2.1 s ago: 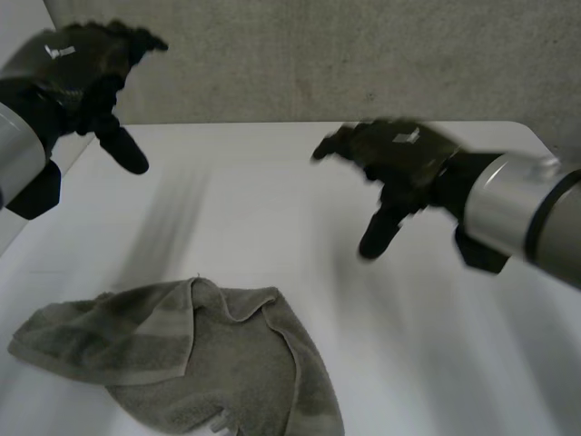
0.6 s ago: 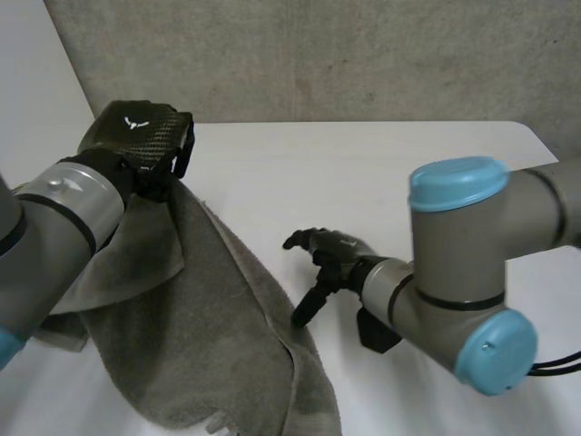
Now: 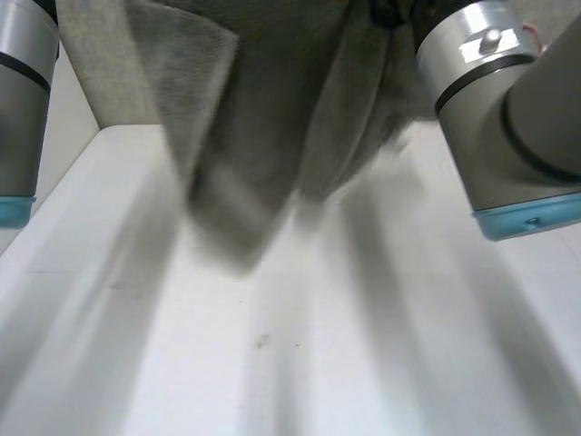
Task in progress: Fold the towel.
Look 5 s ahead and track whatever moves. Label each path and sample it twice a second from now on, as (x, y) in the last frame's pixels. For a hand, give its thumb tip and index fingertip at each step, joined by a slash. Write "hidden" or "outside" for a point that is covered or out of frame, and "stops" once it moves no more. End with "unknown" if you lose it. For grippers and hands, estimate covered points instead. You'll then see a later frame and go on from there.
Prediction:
gray towel: (277, 95) (363, 232) (375, 212) (371, 210) (313, 219) (313, 200) (313, 182) (322, 213) (327, 232) (327, 232) (325, 225)
left robot hand: outside (214, 263)/(233, 212) (279, 272)/(295, 196) (261, 219)/(266, 199) (151, 124)/(159, 108) (163, 138)/(172, 123) (176, 152)/(185, 138) (156, 161)/(165, 147) (145, 170)/(154, 155) (150, 179)/(159, 164) (150, 184)/(159, 170)
right robot hand: (382, 20)/(374, 4) (370, 250)/(351, 228) (388, 150)/(371, 129) (406, 125)/(387, 104) (395, 219)/(374, 193) (398, 226)/(380, 202) (401, 233)/(385, 211) (421, 278)/(406, 244) (418, 308)/(405, 267) (384, 313)/(371, 273) (381, 275)/(373, 253)

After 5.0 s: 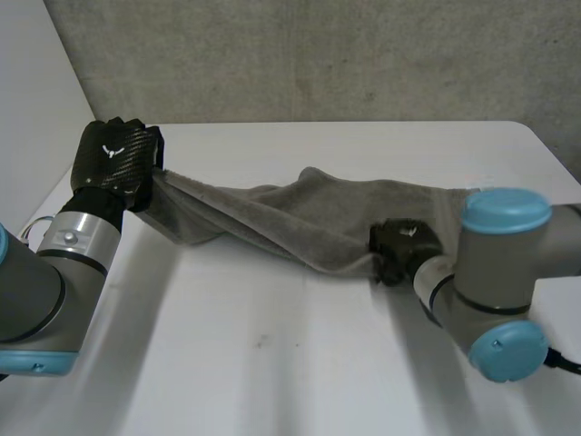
gray towel: (325, 225) (333, 236) (317, 79) (335, 198) (340, 230) (340, 222) (340, 213) (340, 278) (337, 240) (317, 66) (304, 177)
left robot hand: (150, 184)/(159, 170) (169, 248)/(179, 234) outside (171, 245)/(182, 228) (165, 238)/(176, 221) (158, 230)/(169, 213) (152, 222)/(162, 205) (152, 312)/(165, 297) (154, 240)/(169, 220) (116, 55)/(126, 43) (125, 186)/(133, 172)
right robot hand: (381, 275)/(373, 253) (475, 273)/(451, 251) (479, 72)/(463, 53) (456, 240)/(429, 222) (464, 277)/(442, 257) (482, 257)/(468, 235) (500, 237)/(495, 213) (513, 341)/(488, 323) (491, 255)/(470, 238) (487, 98)/(468, 71) (442, 227)/(422, 203)

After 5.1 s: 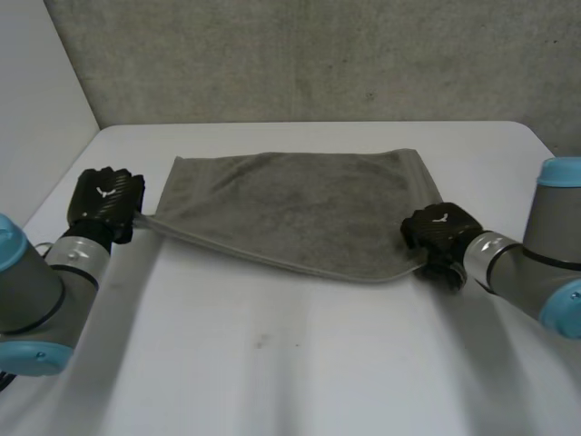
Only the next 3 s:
gray towel: (301, 213) (307, 216) (295, 253) (302, 259) (301, 238) (290, 175) (279, 113)
left robot hand: (129, 228)/(137, 213) (123, 226)/(132, 210) (91, 295)/(103, 282) (115, 250)/(128, 234) (126, 208)/(138, 190) (117, 171)/(128, 153) (108, 133)/(117, 116)
right robot hand: (431, 267)/(411, 244) (455, 282)/(452, 260) (526, 322)/(505, 304) (480, 247)/(464, 231) (452, 193)/(439, 178) (451, 172)/(436, 154) (449, 150)/(434, 131)

